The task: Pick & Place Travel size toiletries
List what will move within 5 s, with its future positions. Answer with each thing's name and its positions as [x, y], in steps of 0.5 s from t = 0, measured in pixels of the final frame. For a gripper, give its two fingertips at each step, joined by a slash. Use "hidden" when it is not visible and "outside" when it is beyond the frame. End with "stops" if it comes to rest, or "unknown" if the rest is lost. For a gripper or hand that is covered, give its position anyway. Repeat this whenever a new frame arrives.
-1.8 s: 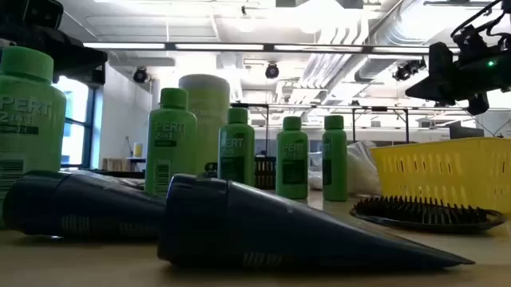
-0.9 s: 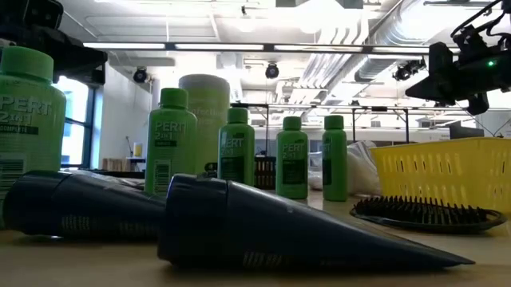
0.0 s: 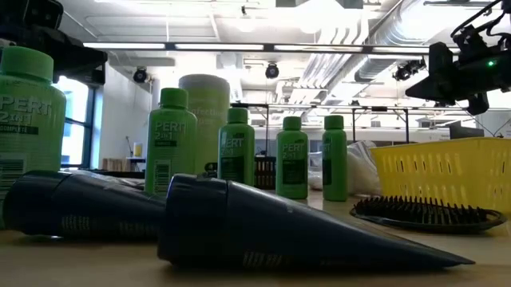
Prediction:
robot's left gripper: [104, 63]/[104, 63] [104, 63]/[104, 63] [104, 63]/[104, 63] [104, 63]/[104, 63] [104, 63]/[104, 63] [104, 63]/[104, 63] [104, 62]/[104, 62] [104, 62]/[104, 62] [104, 62]/[104, 62] [112, 65]/[111, 65] [119, 66]/[119, 66]
robot's right gripper: [407, 93]/[407, 93] [407, 93]/[407, 93] [407, 93]/[407, 93] [407, 93]/[407, 93] [407, 93]/[407, 93] [404, 92]/[404, 92] [396, 87]/[396, 87] [404, 71]/[404, 72] [409, 70]/[408, 71] [424, 63]/[423, 63] [416, 65]/[416, 66]

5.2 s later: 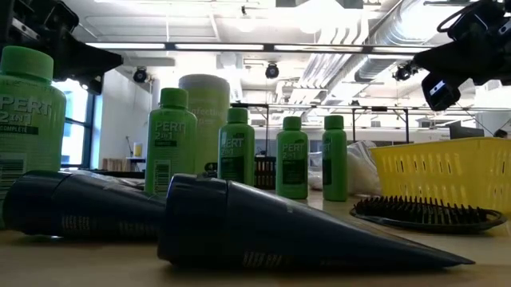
robot's right gripper: [415, 60]/[415, 60] [404, 60]/[404, 61] [396, 58]/[395, 59] [380, 45]/[380, 45] [345, 57]/[345, 57] [353, 86]/[353, 86] [352, 86]/[351, 88] [353, 79]/[344, 92] [345, 79]/[335, 94] [328, 108]/[320, 120] [329, 124]/[320, 135]

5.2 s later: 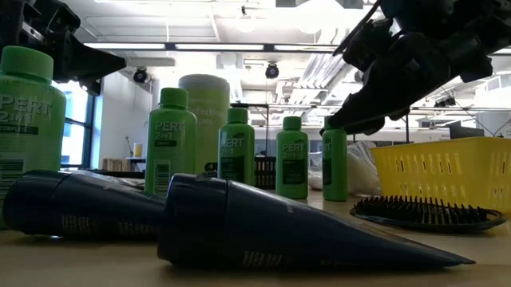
small green shampoo bottle: [335, 159] [335, 157] [336, 156] [334, 132] [328, 81] [303, 62] [271, 72] [261, 105] [268, 132] [272, 142] [271, 143]
large white plastic pouch: [356, 169] [356, 169] [356, 169] [353, 173] [348, 181] stops
robot's right gripper: [329, 126]/[321, 135] [327, 127]/[322, 133] [327, 127]/[323, 131] [327, 94]/[323, 101] [334, 36]/[331, 44] [309, 29]/[309, 35] [266, 43]/[268, 46] [257, 89]/[261, 90] [262, 110]/[265, 112] [265, 118]/[269, 121] [263, 116]/[269, 120]

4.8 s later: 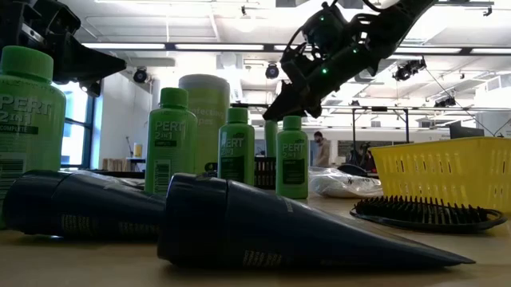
robot's right gripper: [264, 117]/[268, 120] [261, 109]/[270, 113] [264, 90]/[268, 96] [274, 104]/[274, 104] [282, 136]/[282, 136] [283, 146]/[283, 146] [277, 139]/[277, 139] [289, 100]/[289, 100] [308, 68]/[308, 68] [327, 69]/[327, 69] [334, 59]/[334, 59]

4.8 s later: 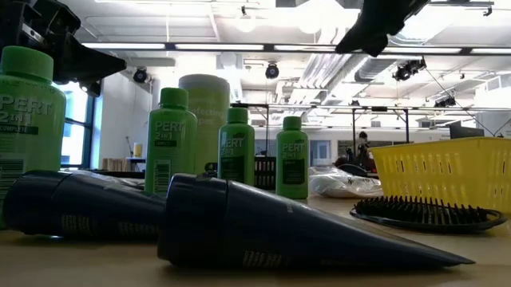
robot's right gripper: [337, 51]/[337, 51] [328, 69]/[328, 69] [327, 62]/[327, 62] [332, 62]/[332, 62] [332, 63]/[332, 63] [332, 62]/[330, 65] [335, 57]/[329, 76] [338, 97]/[338, 108] [338, 123]/[344, 131] [331, 150]/[342, 152] [335, 180]/[345, 178]

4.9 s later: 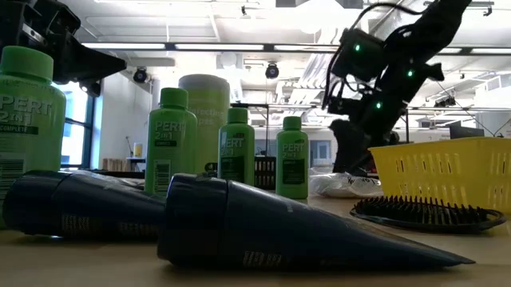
small white wrapped packet: [323, 178] [327, 157] [330, 137] [333, 116] [345, 79] hidden hidden hidden hidden hidden hidden
robot's right gripper: [335, 177]/[346, 174] [338, 180]/[342, 179] [341, 174]/[341, 174] [341, 115]/[342, 115] [346, 86]/[346, 86] [422, 64]/[422, 65] outside outside outside outside outside

